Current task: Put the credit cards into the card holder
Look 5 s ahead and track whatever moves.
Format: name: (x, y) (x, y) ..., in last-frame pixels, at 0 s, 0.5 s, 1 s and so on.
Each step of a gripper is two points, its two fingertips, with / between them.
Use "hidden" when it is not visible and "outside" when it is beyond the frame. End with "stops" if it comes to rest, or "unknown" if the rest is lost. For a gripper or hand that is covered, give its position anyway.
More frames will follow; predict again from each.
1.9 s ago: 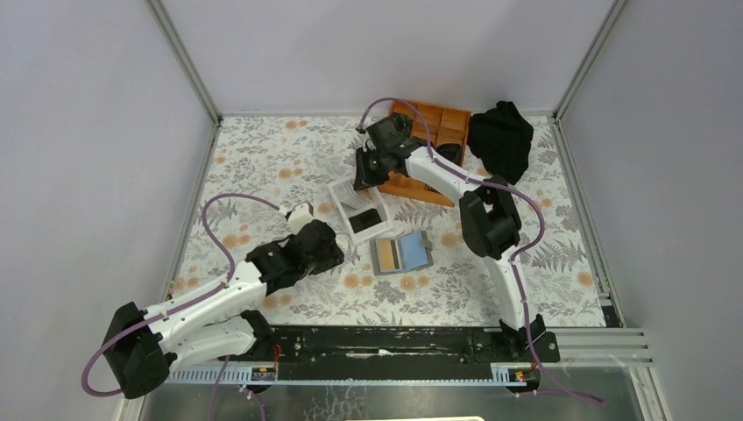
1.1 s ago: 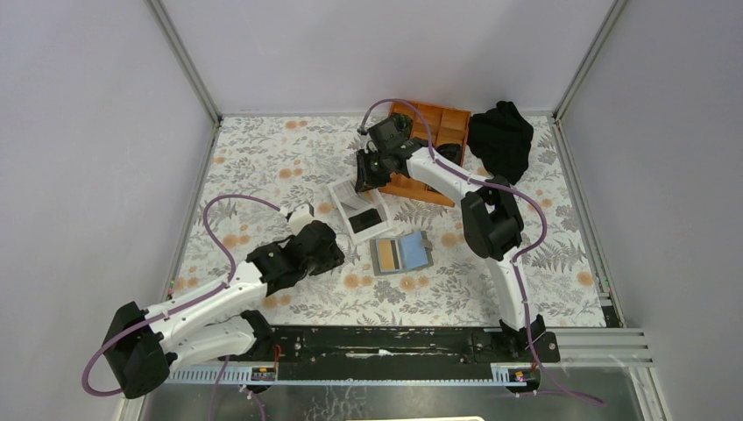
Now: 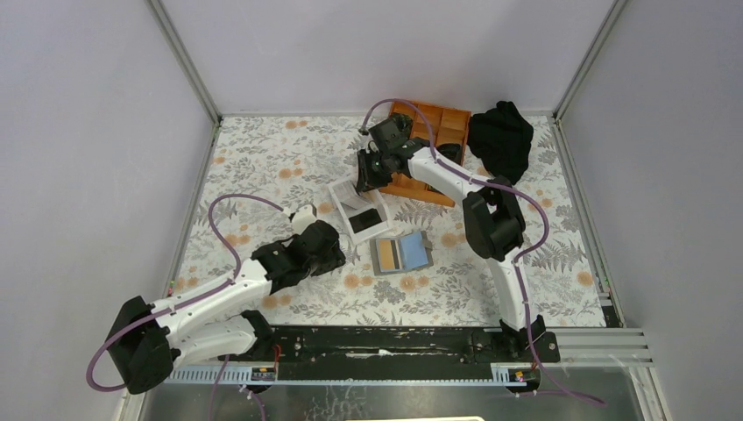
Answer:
gold credit card with black stripe: (366, 193) (366, 193) (366, 193) (365, 190) (362, 189) (361, 188) (362, 189) (363, 190) (365, 189) (376, 183) (383, 232)
robot's left gripper: (331, 260)/(344, 255) (332, 260)/(345, 255) (334, 260)/(346, 255) (335, 259)/(347, 255) (335, 259)/(348, 254) (334, 258)/(347, 253) (336, 257)/(348, 252) (336, 257)/(348, 252) (335, 257)/(348, 252) (332, 238)/(351, 232) (350, 228)/(367, 229)
robot's right gripper: (358, 190)/(363, 189) (360, 189)/(365, 189) (361, 188)/(362, 188) (360, 184)/(361, 184) (357, 183)/(358, 183) (356, 184)/(358, 183) (356, 184)/(359, 184) (365, 185)/(366, 185) (373, 183)/(373, 183) (381, 176)/(381, 176) (397, 226)/(397, 226)

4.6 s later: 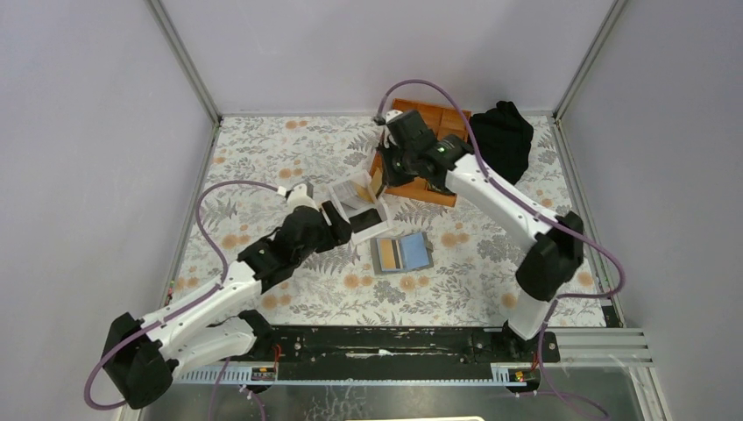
gold credit card with black stripe: (377, 183) (384, 240) (379, 257) (377, 261) (377, 262) (378, 263) (379, 257) (387, 252) (392, 251) stops
robot's left gripper: (333, 232)/(352, 226) (353, 230)/(370, 233) (367, 246)/(378, 252) (372, 250)/(377, 253) (377, 253)/(379, 255) (379, 254)/(379, 254) (378, 247)/(378, 247) (387, 243)/(387, 243) (394, 244)/(394, 244) stops
robot's right gripper: (384, 181)/(384, 181) (397, 233)/(397, 233) (392, 252)/(392, 252) (390, 251)/(390, 251) (390, 250)/(390, 250) (391, 247)/(391, 247) (389, 238)/(394, 238) (405, 223)/(414, 223) (428, 235)/(430, 235) (430, 239)/(430, 239) (428, 245)/(428, 245)

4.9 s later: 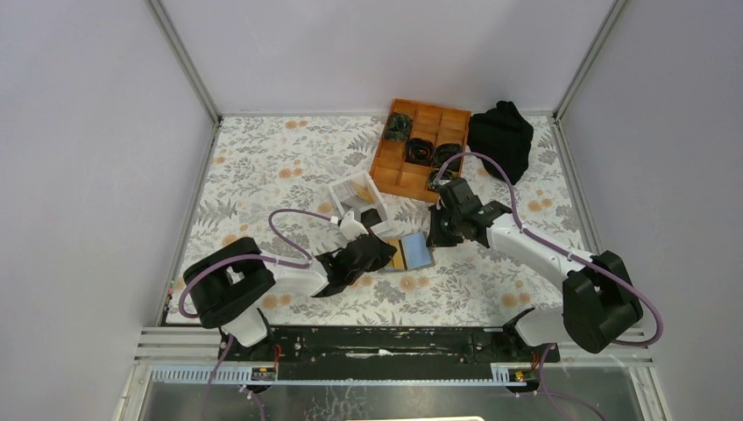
robot's right gripper: (428, 244)/(428, 244) (428, 249)/(428, 249) (430, 253)/(430, 253) (431, 252)/(431, 252) (435, 254)/(435, 254) stops

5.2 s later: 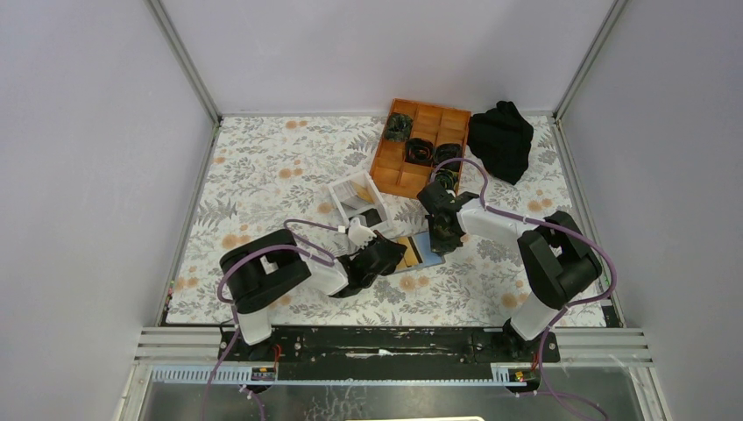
robot's left gripper: (403, 246)/(403, 246) (404, 246)/(404, 246) (410, 252)/(410, 252) (410, 251)/(410, 251) (406, 247)/(406, 247) (409, 244)/(409, 244) (415, 245)/(417, 244) stops

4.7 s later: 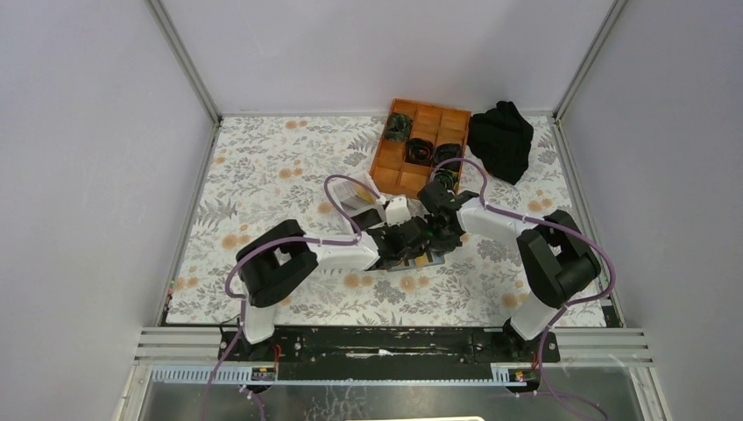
robot's left gripper: (407, 245)/(416, 243) (410, 243)/(418, 242) (410, 243)/(418, 242) (410, 243)/(418, 242) (411, 244)/(420, 243) (413, 244)/(421, 244) (418, 246)/(421, 246) (417, 247)/(425, 247) (406, 247)/(417, 246) (391, 250)/(403, 249) (391, 250)/(402, 249)

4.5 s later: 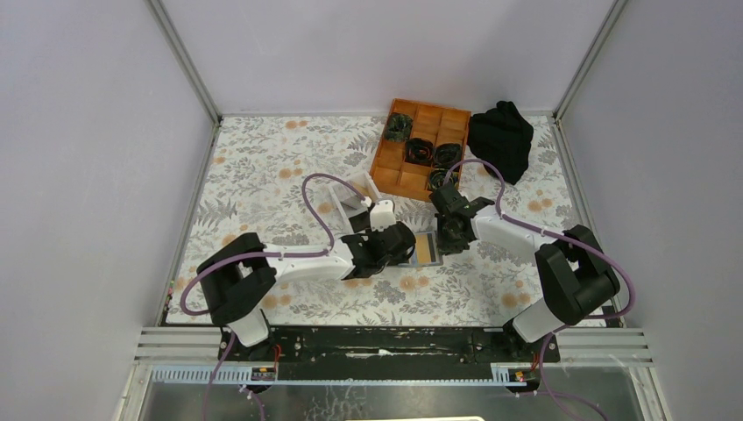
robot's left gripper: (391, 250)/(403, 249) (391, 251)/(402, 250) (394, 250)/(405, 249) (400, 247)/(412, 246) (403, 244)/(415, 243) (409, 243)/(420, 241) (416, 241)/(427, 240) (420, 246)/(431, 245) (413, 247)/(425, 246) (397, 251)/(408, 250) (394, 252)/(405, 251)
robot's right gripper: (443, 252)/(445, 252) (443, 252)/(445, 252) (443, 254)/(446, 254) (443, 256)/(445, 256) (443, 256)/(445, 256) (443, 256)/(445, 256) (443, 256)/(445, 256) (443, 256)/(445, 256) (445, 255)/(447, 255) (447, 252)/(449, 252) (432, 230)/(435, 230)

